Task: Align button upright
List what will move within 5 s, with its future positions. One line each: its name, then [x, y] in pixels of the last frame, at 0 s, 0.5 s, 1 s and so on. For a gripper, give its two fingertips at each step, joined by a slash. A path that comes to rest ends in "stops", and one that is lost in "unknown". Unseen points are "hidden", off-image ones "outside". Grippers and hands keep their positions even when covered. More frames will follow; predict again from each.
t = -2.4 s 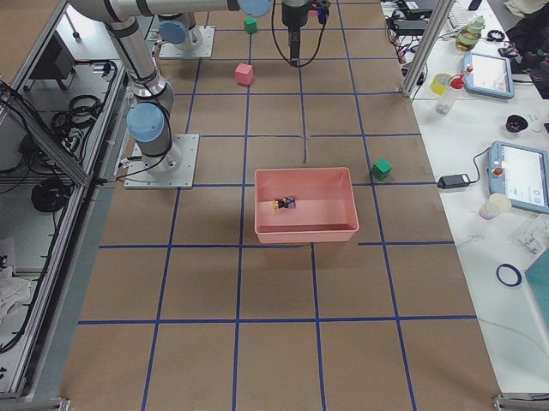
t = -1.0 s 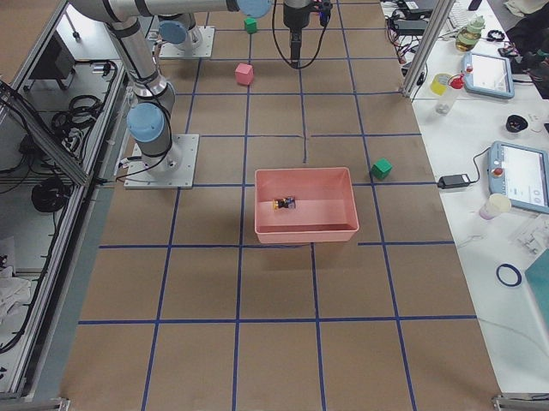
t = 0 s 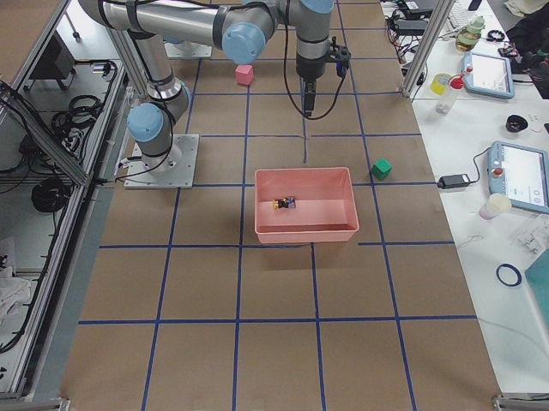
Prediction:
yellow-capped push button: [284, 203] [284, 203] [284, 203] [284, 203] [284, 203] [284, 203] [284, 203] [286, 204] [289, 205] [294, 197] [300, 181]
robot's right gripper: [309, 95]/[308, 116] [309, 142]/[310, 165] [305, 166]/[307, 189] [303, 178]/[305, 200] [299, 186]/[300, 208] [295, 189]/[296, 211] [291, 191]/[292, 212] [292, 199]/[292, 209] [296, 202]/[296, 209] [303, 196]/[303, 204] [310, 179]/[311, 187]

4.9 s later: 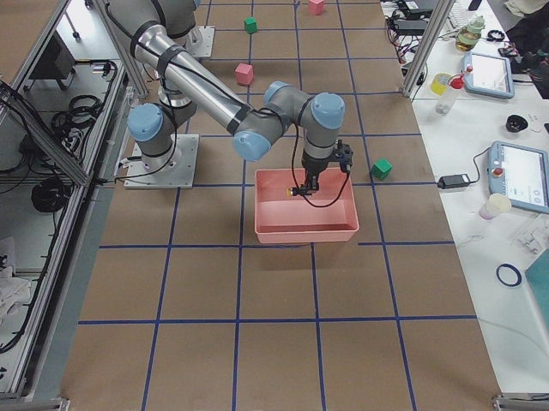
yellow-capped push button: [298, 192] [306, 154] [312, 125] [315, 111] [318, 96] [320, 87] stops
robot's right gripper: [308, 186]/[308, 194] [317, 151]/[318, 159] [319, 117]/[320, 123] [321, 105]/[322, 112] [324, 91]/[325, 97] [326, 81]/[327, 87] [328, 78]/[329, 84] [330, 77]/[330, 83] [329, 80]/[329, 86] [328, 81]/[329, 87] [328, 74]/[329, 88]

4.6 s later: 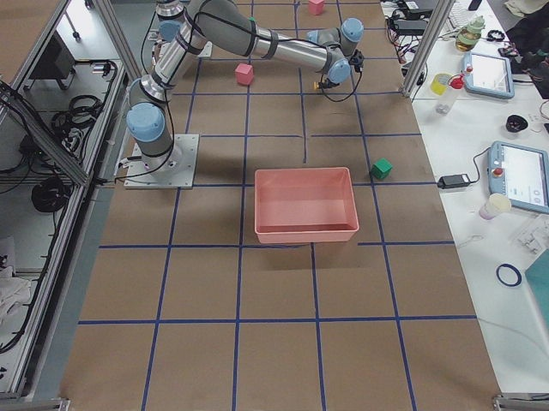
robot's left gripper: outside outside outside outside outside/[302, 1] [304, 8]/[306, 17] [308, 24]/[313, 32] [316, 41]/[321, 49] [322, 59]/[326, 68] [323, 68]/[326, 79] [320, 74]/[323, 85]
robot's right gripper: [328, 81]/[329, 87] [328, 72]/[330, 88] [324, 71]/[327, 87] [322, 86]/[324, 102] [316, 96]/[318, 114] [307, 83]/[309, 102] [305, 77]/[307, 95] [301, 74]/[303, 92] [293, 63]/[297, 80] stops

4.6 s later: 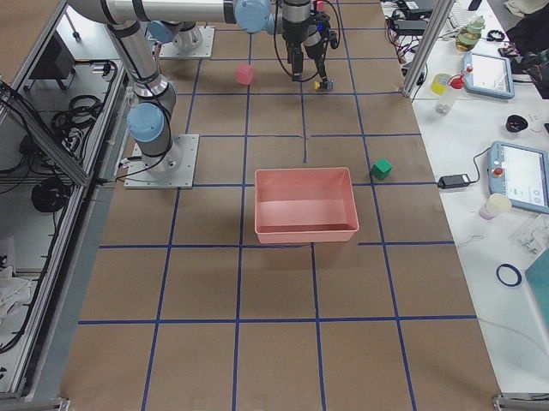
yellow-capped push button: [323, 85] [323, 85] [323, 85] [323, 85] [323, 85] [324, 83] [324, 80] [324, 78] [322, 68] [317, 55] [313, 48]
robot's left gripper: [322, 69]/[326, 80] [320, 75]/[323, 86] [318, 78]/[322, 88] [317, 80]/[321, 90] [318, 81]/[321, 90] [318, 84]/[320, 89] [319, 84]/[321, 89] [320, 79]/[322, 84] [317, 66]/[318, 72] [310, 50]/[311, 54] [302, 37]/[305, 40]

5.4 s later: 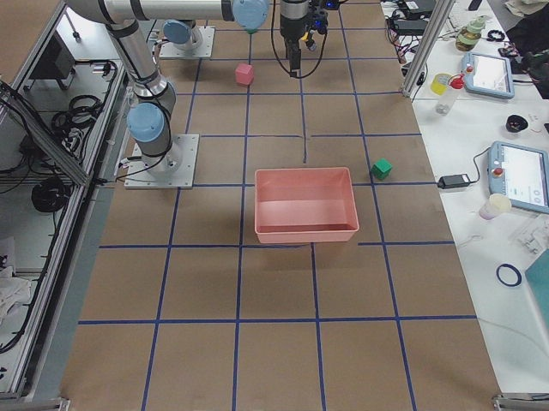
robot's left gripper: [303, 39]/[308, 40] [306, 45]/[312, 43] [308, 47]/[316, 45] [301, 52]/[309, 51] [295, 51]/[303, 51] [293, 53]/[301, 53] [292, 54]/[300, 54] [290, 56]/[298, 56] [287, 55]/[300, 56] [286, 48]/[304, 49] [285, 35]/[303, 38]

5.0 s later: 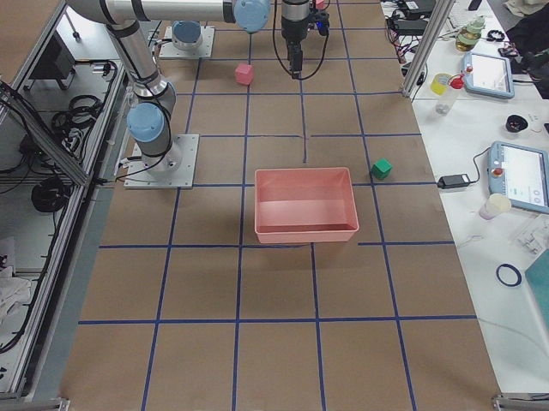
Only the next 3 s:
robot's left gripper: [285, 35]/[303, 38] [285, 19]/[303, 21] [281, 1]/[296, 5] outside outside outside outside

